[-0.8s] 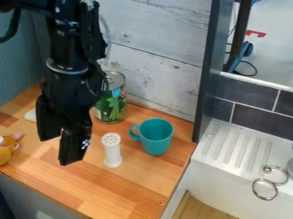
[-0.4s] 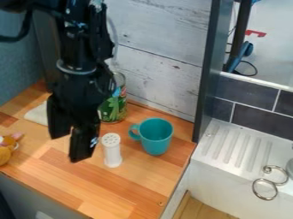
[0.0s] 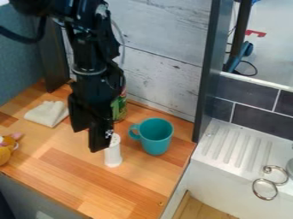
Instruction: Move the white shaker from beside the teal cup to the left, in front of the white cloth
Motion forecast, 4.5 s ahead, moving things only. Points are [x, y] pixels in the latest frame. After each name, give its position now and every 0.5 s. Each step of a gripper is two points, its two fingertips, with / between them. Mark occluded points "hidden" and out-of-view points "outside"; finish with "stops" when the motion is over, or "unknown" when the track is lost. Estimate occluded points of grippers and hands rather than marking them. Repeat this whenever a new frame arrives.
white shaker: [112, 150] [112, 150] [112, 150] [112, 150] [99, 142] [58, 129] [48, 123] [52, 130] [50, 131] [50, 131]
black robot gripper: [81, 129]/[99, 149] [92, 129]/[109, 147] [99, 134]/[116, 152] [102, 141]/[117, 159] [89, 138]/[104, 152] [47, 128]/[64, 139] [37, 123]/[53, 131] [41, 130]/[58, 137] [37, 131]/[58, 138] [23, 104]/[49, 113]

